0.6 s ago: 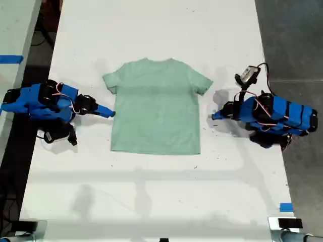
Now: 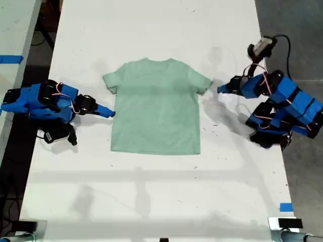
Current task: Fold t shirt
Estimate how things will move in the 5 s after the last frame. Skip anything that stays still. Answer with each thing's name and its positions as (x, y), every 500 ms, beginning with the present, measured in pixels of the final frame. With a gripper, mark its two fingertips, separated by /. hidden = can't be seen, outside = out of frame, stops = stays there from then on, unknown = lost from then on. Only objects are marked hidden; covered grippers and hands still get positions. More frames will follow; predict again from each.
robot's right gripper: (221, 92)/(224, 93) (216, 77)/(224, 80) (217, 80)/(219, 81) (195, 68)/(196, 68) (161, 95)/(164, 95) (194, 86)/(195, 86) (213, 113)/(213, 113) stops

